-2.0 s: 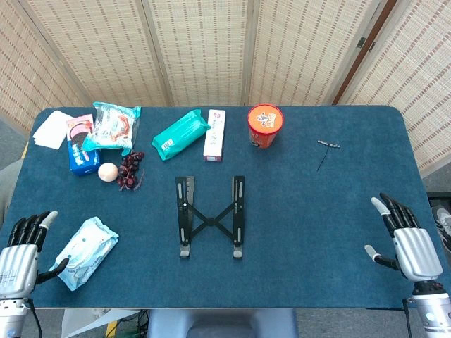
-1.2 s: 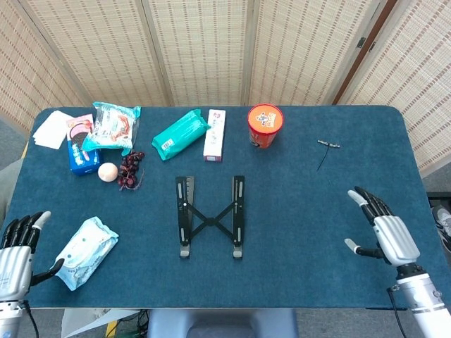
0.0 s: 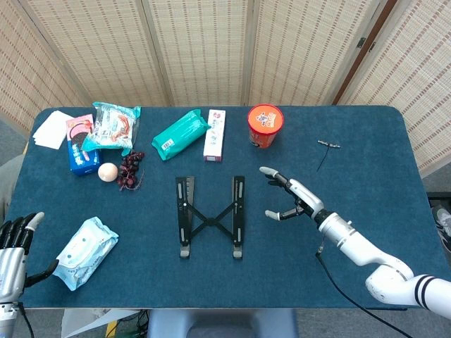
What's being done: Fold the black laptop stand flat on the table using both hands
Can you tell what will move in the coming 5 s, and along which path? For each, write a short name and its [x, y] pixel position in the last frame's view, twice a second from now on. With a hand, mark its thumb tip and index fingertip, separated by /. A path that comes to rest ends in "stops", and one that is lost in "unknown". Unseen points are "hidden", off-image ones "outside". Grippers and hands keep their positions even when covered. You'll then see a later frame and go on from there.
black folding laptop stand: [210, 217] [210, 217] [206, 220] [205, 224] stops
left robot hand: [57, 261]/[42, 213] [54, 262]/[37, 215] [51, 263]/[35, 215] [54, 262]/[37, 215] [54, 263]/[38, 216] [54, 263]/[39, 216] [54, 263]/[38, 217] [54, 263]/[38, 216] [56, 262]/[42, 215] [78, 259]/[71, 211] [117, 260]/[119, 208]
right robot hand: [266, 212]/[261, 168] [241, 211]/[234, 169] [234, 215]/[225, 172] [242, 250]/[223, 200] [247, 272]/[224, 220] [247, 267]/[227, 215] [240, 264]/[221, 217] [234, 269]/[215, 225] [234, 274]/[215, 231] [259, 260]/[242, 211] [295, 246]/[285, 192]

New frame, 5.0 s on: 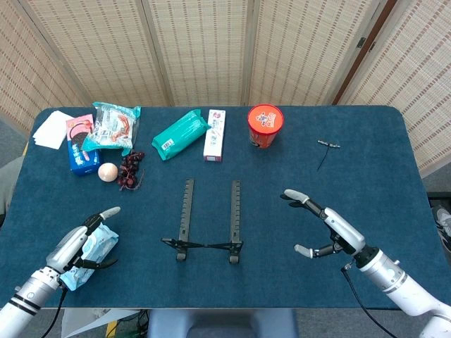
left robot hand: [117, 260]/[119, 208] [143, 256]/[153, 206] [161, 262]/[179, 216] [167, 265]/[187, 222] [156, 254]/[174, 208] [134, 246]/[145, 195] [123, 248]/[130, 194] [118, 244]/[122, 190] [123, 237]/[128, 186] [140, 229]/[152, 186] [155, 224]/[168, 182]
right robot hand: [295, 246]/[285, 192] [304, 247]/[296, 190] [307, 247]/[301, 191] [309, 247]/[304, 191] [297, 253]/[288, 199] [268, 258]/[255, 204] [237, 249]/[223, 200] [230, 223]/[226, 178] [248, 219]/[242, 170] [269, 234]/[251, 192] [263, 237]/[242, 199]

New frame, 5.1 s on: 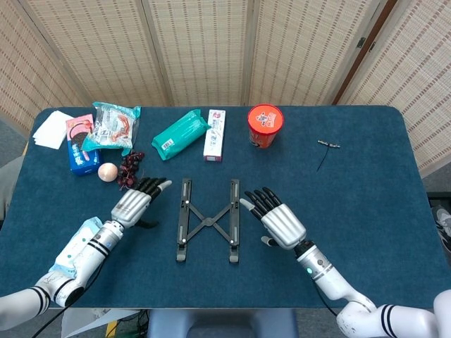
left robot hand: [158, 223]/[171, 182] [168, 223]/[180, 183] [172, 224]/[184, 184] [175, 226]/[187, 184] [179, 226]/[189, 184] [183, 227]/[192, 185] [184, 229]/[193, 185] [174, 224]/[182, 181] [150, 219]/[153, 175] [137, 218]/[137, 173] [130, 217]/[127, 172]
right robot hand: [261, 238]/[240, 200] [255, 239]/[231, 204] [248, 238]/[225, 204] [242, 237]/[217, 205] [236, 236]/[210, 205] [230, 234]/[204, 203] [227, 232]/[201, 201] [232, 229]/[205, 198] [236, 234]/[198, 209] [232, 236]/[191, 218] [227, 235]/[186, 222]

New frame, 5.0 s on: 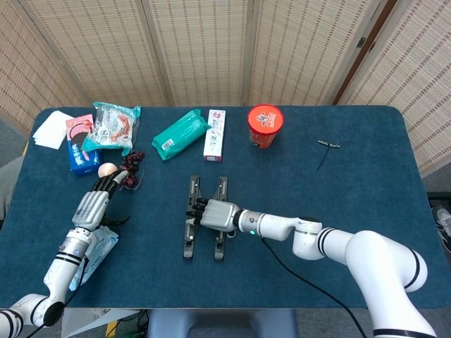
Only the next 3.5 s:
left robot hand: [130, 217]/[127, 172] [125, 215]/[121, 171] [126, 215]/[122, 171] [126, 215]/[122, 170] [126, 215]/[121, 171] [123, 216]/[118, 171] [119, 216]/[112, 170] [98, 221]/[91, 174]
right robot hand: [227, 235]/[186, 222] [224, 234]/[183, 224] [223, 234]/[181, 224] [215, 232]/[176, 221] [210, 230]/[173, 218] [219, 222]/[185, 204] [237, 208]/[207, 182] [311, 205]/[297, 166]

